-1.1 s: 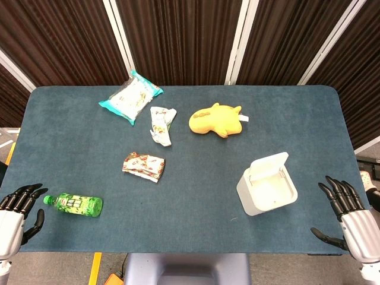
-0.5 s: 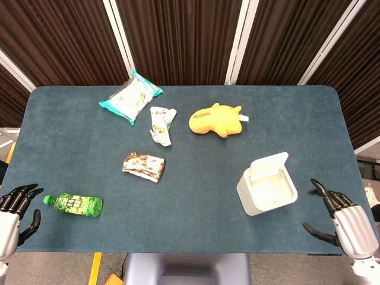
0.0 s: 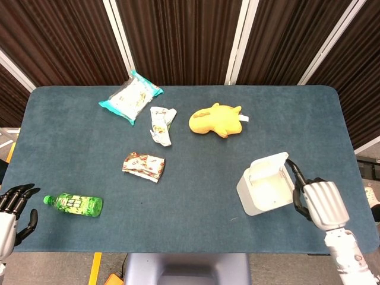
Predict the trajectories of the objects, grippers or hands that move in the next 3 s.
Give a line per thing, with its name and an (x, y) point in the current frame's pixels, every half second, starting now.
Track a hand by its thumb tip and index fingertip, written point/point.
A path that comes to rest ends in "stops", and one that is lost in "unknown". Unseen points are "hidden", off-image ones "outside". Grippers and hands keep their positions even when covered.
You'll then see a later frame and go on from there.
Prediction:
right robot hand: (296, 185)/(287, 160) (276, 180)/(267, 152) (273, 188)/(263, 161) (286, 206)/(274, 182) (294, 217)/(282, 193) (295, 215)/(284, 189) (306, 213)/(301, 182)

